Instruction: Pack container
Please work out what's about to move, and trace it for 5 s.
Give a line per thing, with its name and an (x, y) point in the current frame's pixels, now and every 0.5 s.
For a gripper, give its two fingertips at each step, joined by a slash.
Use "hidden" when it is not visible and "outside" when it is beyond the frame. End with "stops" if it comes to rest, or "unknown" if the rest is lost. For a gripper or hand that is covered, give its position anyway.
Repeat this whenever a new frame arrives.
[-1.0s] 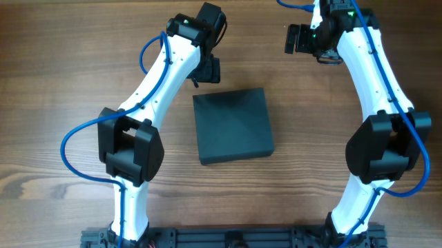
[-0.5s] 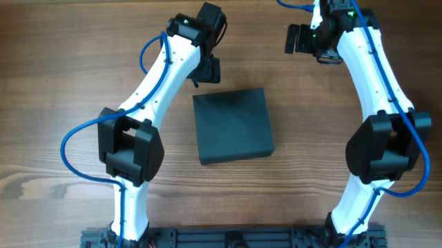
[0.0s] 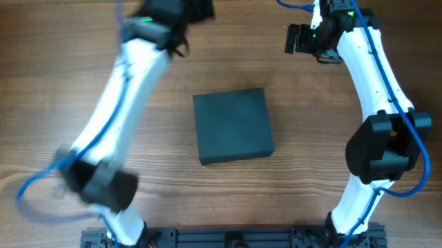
robot's left gripper: (164, 4)/outside outside (67, 118)/(88, 95) (95, 136)/(114, 119) (108, 139)/(125, 124) (109, 137)/(141, 130) (108, 136)/(144, 132) stops
robot's right gripper: (287, 45)/(319, 50) (287, 45)/(319, 49) (287, 45)/(319, 49) (287, 45)/(319, 49) (287, 45)/(319, 49) (287, 45)/(319, 49) (287, 45)/(319, 49) (303, 18)/(340, 24) (396, 16)/outside (329, 112)/(373, 108) (324, 122)/(363, 118)

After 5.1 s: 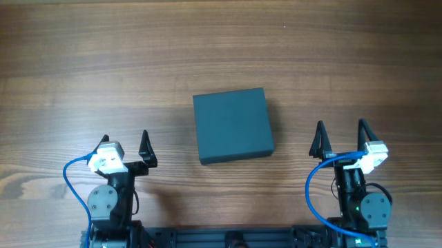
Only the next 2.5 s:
robot's right gripper: (321, 122)/(359, 119) (310, 128)/(349, 121) stops

